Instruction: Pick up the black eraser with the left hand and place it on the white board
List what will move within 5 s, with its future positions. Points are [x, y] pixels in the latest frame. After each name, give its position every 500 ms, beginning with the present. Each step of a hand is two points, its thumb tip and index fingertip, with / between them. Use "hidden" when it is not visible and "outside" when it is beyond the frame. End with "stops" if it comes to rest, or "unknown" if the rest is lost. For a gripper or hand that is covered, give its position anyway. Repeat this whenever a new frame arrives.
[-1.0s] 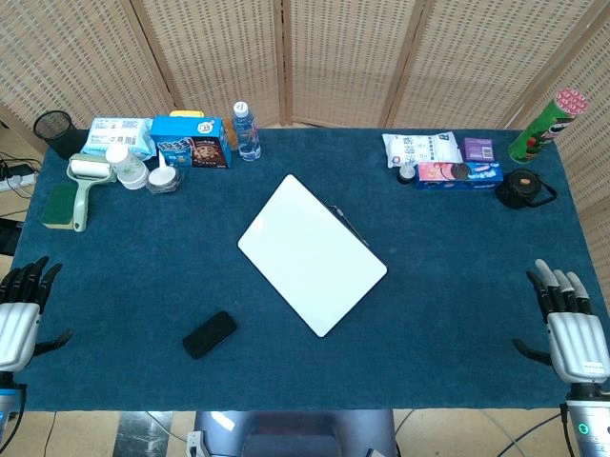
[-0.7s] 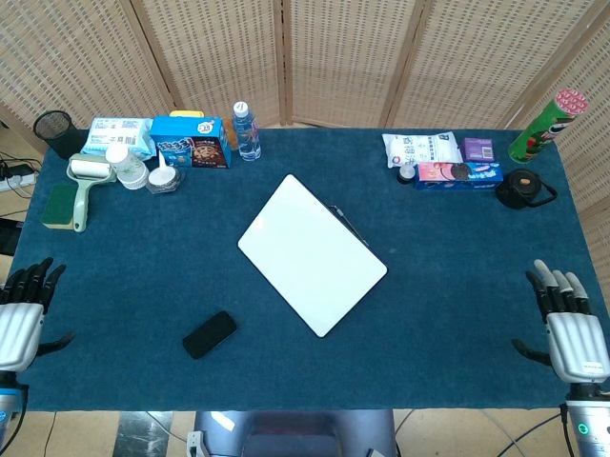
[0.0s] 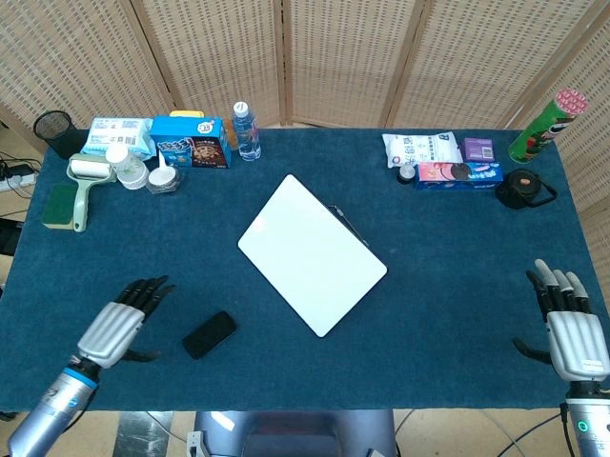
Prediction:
black eraser: [210, 334] [210, 334] [207, 323] [199, 305] [197, 302] [198, 303] [227, 286] [281, 259] [304, 251] stops
left robot hand: [160, 355]/[175, 286] [213, 363]/[231, 301] [211, 341]/[218, 280] [198, 321]/[201, 259] [201, 322]/[206, 277] [204, 319]/[205, 285] [229, 303]/[234, 271] [277, 272]/[288, 246] [300, 264]/[314, 237] [302, 265]/[319, 233] [299, 265]/[323, 216]

